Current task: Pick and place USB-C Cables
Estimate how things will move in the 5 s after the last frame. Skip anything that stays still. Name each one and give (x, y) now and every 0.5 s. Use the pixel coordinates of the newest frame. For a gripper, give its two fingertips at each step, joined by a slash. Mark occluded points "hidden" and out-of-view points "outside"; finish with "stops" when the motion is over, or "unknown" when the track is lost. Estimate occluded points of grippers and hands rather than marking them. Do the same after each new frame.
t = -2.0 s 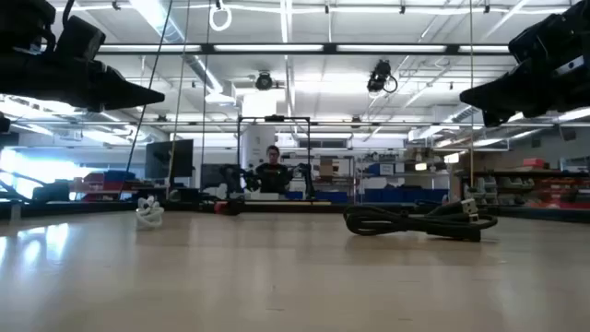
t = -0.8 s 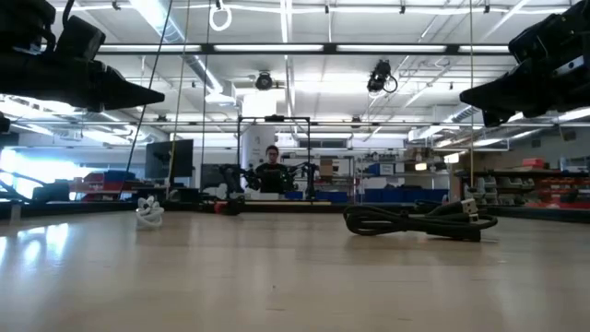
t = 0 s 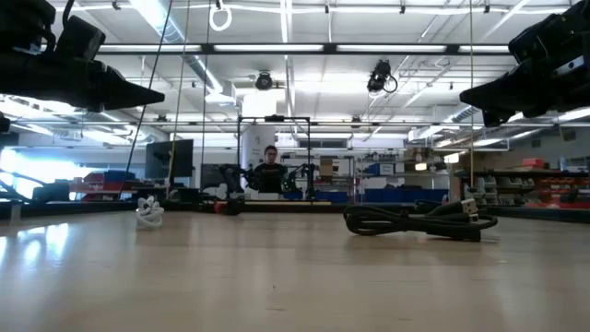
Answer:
robot's left gripper: (164, 97)/(164, 97) (164, 97)/(164, 97) (164, 95)/(164, 95) (163, 54)/(163, 53) (159, 35)/(157, 30) (168, 26)/(167, 15) (206, 73)/(210, 68) (214, 98)/(217, 95) stops
robot's right gripper: (461, 97)/(460, 97) (461, 97)/(460, 97) (460, 97)/(460, 97) (460, 76)/(459, 77) (461, 46)/(460, 47) (441, 17)/(435, 33) (397, 100)/(402, 105) (408, 139)/(412, 138) (432, 155)/(433, 152) (443, 168)/(445, 164) (442, 195)/(444, 190)

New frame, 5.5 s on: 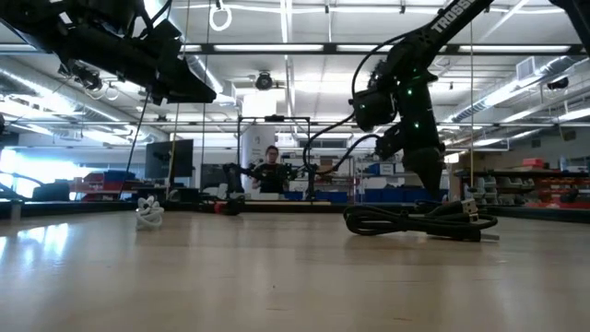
black cable bundle with red tie: (220, 207) (220, 207) (220, 207) (220, 207) (220, 207) (220, 207) (222, 206) (226, 206) (221, 206) (233, 167) (276, 72)
robot's left gripper: (213, 99)/(217, 95) (213, 99)/(217, 95) (203, 128)/(209, 127) (223, 161)/(222, 164) (232, 174)/(225, 178) (243, 169)/(235, 175) (232, 195)/(227, 199) (237, 192)/(228, 200) (233, 207)/(227, 212) (233, 185)/(231, 186) (292, 60)/(292, 59)
robot's right gripper: (434, 196)/(436, 191) (430, 196)/(432, 190) (411, 173)/(414, 169) (401, 144)/(402, 144) (410, 74)/(408, 82) (430, 59)/(426, 68) (434, 61)/(429, 71) (435, 61)/(429, 70) (436, 59)/(430, 69) (429, 57)/(424, 66) outside

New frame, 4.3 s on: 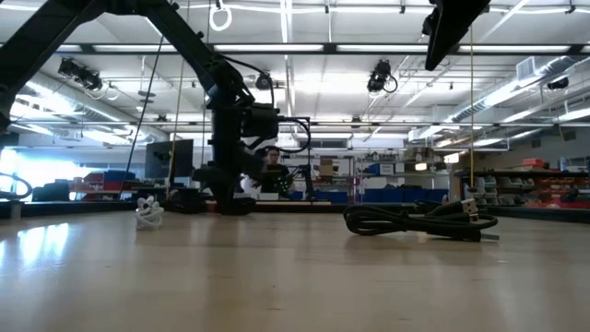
black cable bundle with red tie: (216, 206) (259, 110) (296, 35) (311, 7) (320, 4) (349, 4) (449, 3) (549, 3) hidden (583, 11) hidden
robot's left gripper: (225, 207)/(224, 208) (269, 118)/(269, 118) outside outside outside outside outside (279, 0)/outside (289, 41)/(290, 33) (292, 48)/(291, 42) (285, 48)/(281, 41)
robot's right gripper: (436, 59)/(430, 69) (393, 19)/(391, 29) outside outside outside outside outside outside outside outside outside

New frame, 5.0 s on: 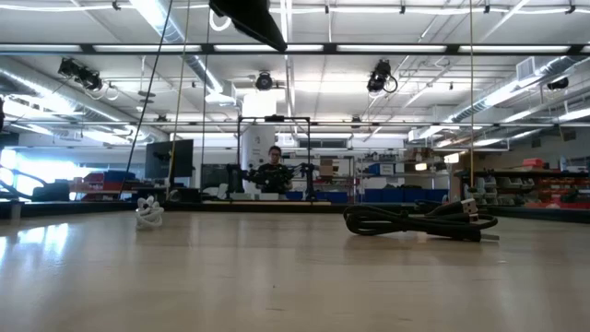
white cable bundle: (149, 213) (149, 213) (149, 213) (149, 213) (149, 213) (206, 152) (277, 77) (348, 1) hidden (356, 3) (427, 28)
robot's left gripper: (285, 48)/(281, 41) (249, 75)/(240, 72) (186, 105)/(161, 105) (175, 164)/(136, 170) (183, 200)/(138, 211) (171, 212)/(156, 215) (275, 122)/(273, 123) outside outside outside outside

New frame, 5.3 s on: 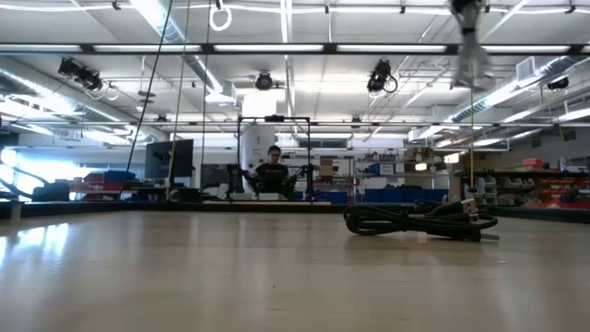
robot's left gripper: outside (291, 26)/(289, 28) (284, 27)/(282, 28) (288, 36)/(287, 35) (308, 91)/(309, 95) (345, 143)/(347, 144) (361, 157)/(364, 154) (371, 166)/(375, 158) (383, 211)/(389, 215) (383, 203)/(390, 211) (394, 197)/(404, 203)
robot's right gripper: (461, 12)/(460, 15) outside outside outside outside outside outside outside outside outside outside

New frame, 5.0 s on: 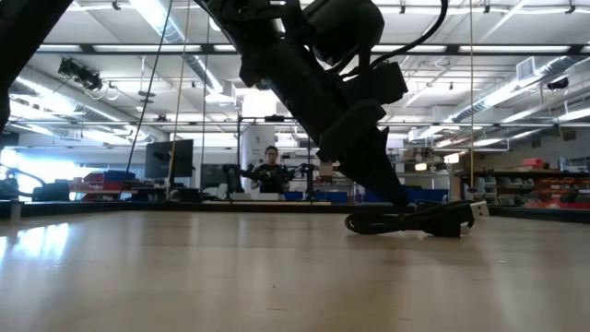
black USB cable bundle: (415, 219) (415, 219) (414, 219) (414, 219) (415, 219) (414, 219) (414, 219) (413, 217) (408, 189) (378, 69) (346, 1)
robot's left gripper: (394, 197)/(404, 203) (385, 211)/(396, 216) (385, 213)/(398, 219) (386, 213)/(399, 219) (385, 218)/(396, 223) (385, 213)/(392, 214) (376, 228)/(383, 231) (385, 231)/(391, 234) (393, 197)/(395, 197) (364, 69)/(365, 67) outside

